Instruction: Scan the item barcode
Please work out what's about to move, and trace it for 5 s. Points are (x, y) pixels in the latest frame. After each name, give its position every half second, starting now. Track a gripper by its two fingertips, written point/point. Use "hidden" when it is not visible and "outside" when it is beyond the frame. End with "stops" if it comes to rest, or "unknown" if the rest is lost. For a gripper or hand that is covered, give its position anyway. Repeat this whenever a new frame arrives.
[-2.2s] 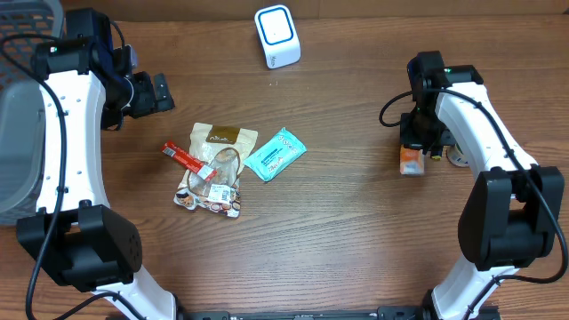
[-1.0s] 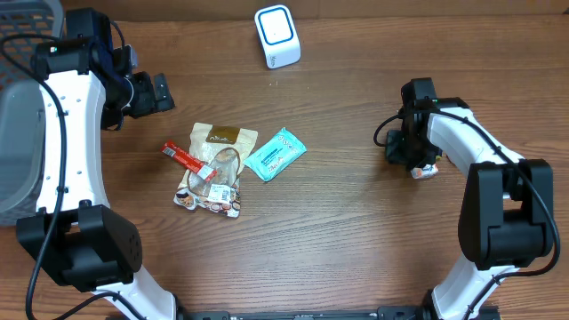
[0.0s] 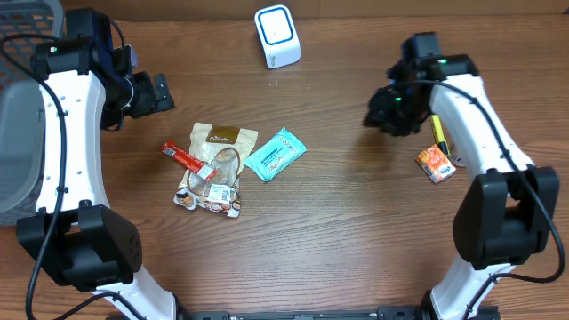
teal wipes packet: (275, 154) (275, 154) (275, 154) (283, 158) (297, 162) (297, 162) (297, 163) (297, 159) (293, 148) (284, 142) (278, 138)
robot's right gripper: (365, 124)/(379, 129) (264, 122)/(281, 124) (240, 151)/(254, 152) (264, 170)/(279, 171) (278, 159)/(299, 157) (284, 164)/(314, 156) (290, 173)/(314, 166) (292, 168)/(314, 163) (287, 159)/(302, 160) (282, 154)/(292, 155) (278, 149)/(284, 153)

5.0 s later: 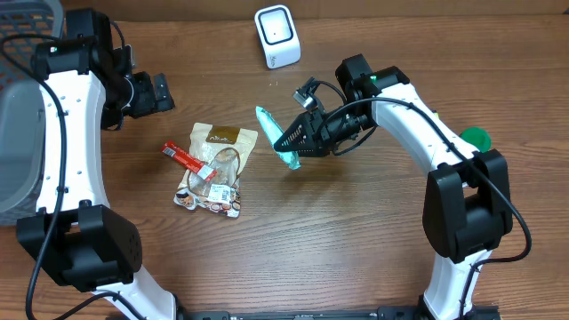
teal wipes packet: (278, 138) (275, 131) (271, 117) (267, 103) (263, 76) (260, 50) (269, 32) (284, 12) (291, 22) (266, 72) (261, 116)
robot's right gripper: (278, 149)/(284, 153) (277, 142)/(279, 148) (277, 136)/(276, 142) (270, 113)/(268, 119) (261, 73)/(261, 80) (264, 60)/(262, 70) (271, 37)/(265, 48) (291, 8)/(281, 22) (294, 29)/(289, 38) (264, 88)/(262, 92) (264, 131)/(262, 134)

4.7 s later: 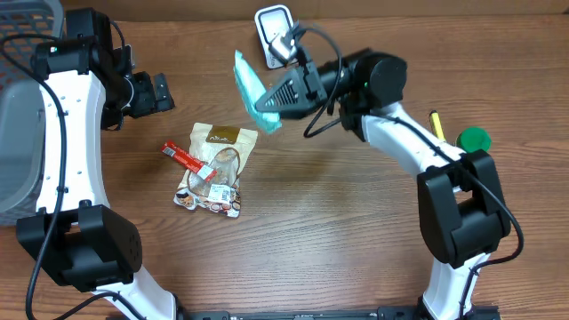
teal wipes packet: (256, 92) (265, 132) (267, 143) (269, 154) (272, 163) (287, 172) (283, 172) (275, 177) (273, 177) (272, 178) (311, 165)
robot's right gripper: (260, 108)/(258, 112) (267, 145)/(266, 148) (267, 154)/(268, 160) (271, 168)/(272, 173) (271, 172)/(274, 177) (283, 181)/(291, 186) (280, 177)/(294, 183) (282, 160)/(302, 162) (277, 182)/(298, 181) (278, 188)/(285, 188) (313, 181)/(313, 181)

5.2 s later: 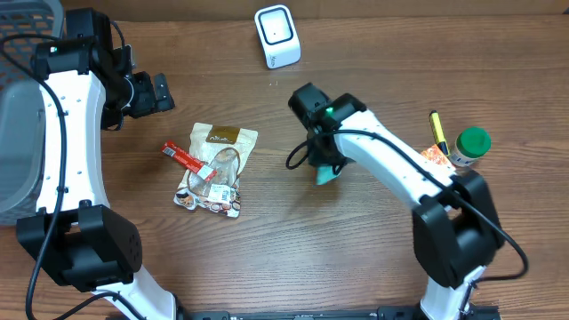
teal wipes packet: (327, 160) (349, 166) (351, 166) (350, 165) (357, 159) (355, 156) (344, 156) (340, 155) (347, 156) (333, 164) (321, 173)
robot's right gripper: (339, 156)/(339, 156) (335, 164)/(335, 164) (353, 159)/(368, 157) (350, 170)/(371, 173) (357, 175)/(358, 175) (367, 156)/(368, 156) (352, 170)/(353, 170) (351, 170)/(351, 169) (355, 172)/(356, 171) (342, 179)/(343, 179) (328, 187)/(331, 186)

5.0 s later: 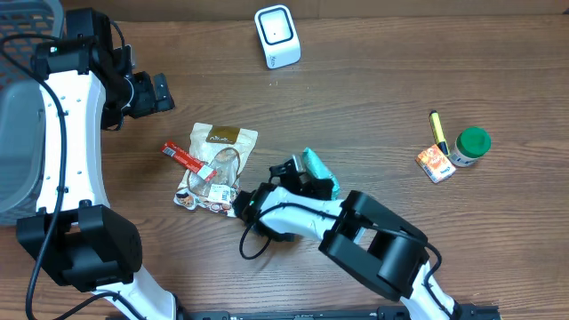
teal wipes packet: (321, 173) (310, 182) (299, 192) (284, 209) (325, 188) (366, 167) (371, 162) (352, 168) (338, 171) (334, 172) (334, 175)
robot's right gripper: (328, 187)/(331, 186) (315, 199)/(323, 195) (302, 213)/(310, 206) (299, 221)/(299, 221) (372, 169)/(373, 169) (392, 169)/(393, 168) (373, 176)/(374, 175) (344, 189)/(356, 181) (322, 195)/(330, 190) (302, 193)/(314, 185) (340, 163)/(349, 163)

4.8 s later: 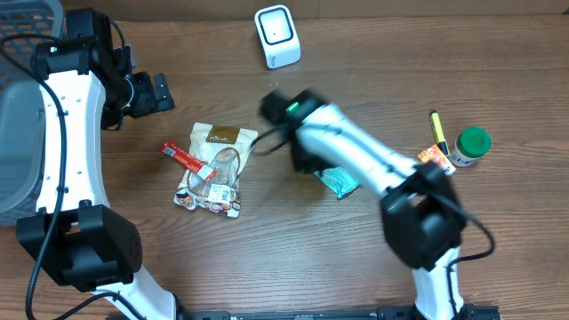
teal wipes packet: (334, 174) (334, 177) (334, 179) (334, 179) (334, 179) (334, 178) (333, 177) (329, 183) (314, 189) (302, 194) (291, 199)
robot's right gripper: (324, 166)/(335, 163) (336, 183)/(345, 183) (330, 186)/(345, 185) (317, 157)/(334, 155) (320, 173)/(336, 171) (316, 160)/(339, 156) (329, 153)/(359, 153) (326, 176)/(358, 177) (298, 184)/(327, 182) (273, 188)/(297, 183) (295, 201)/(324, 193)

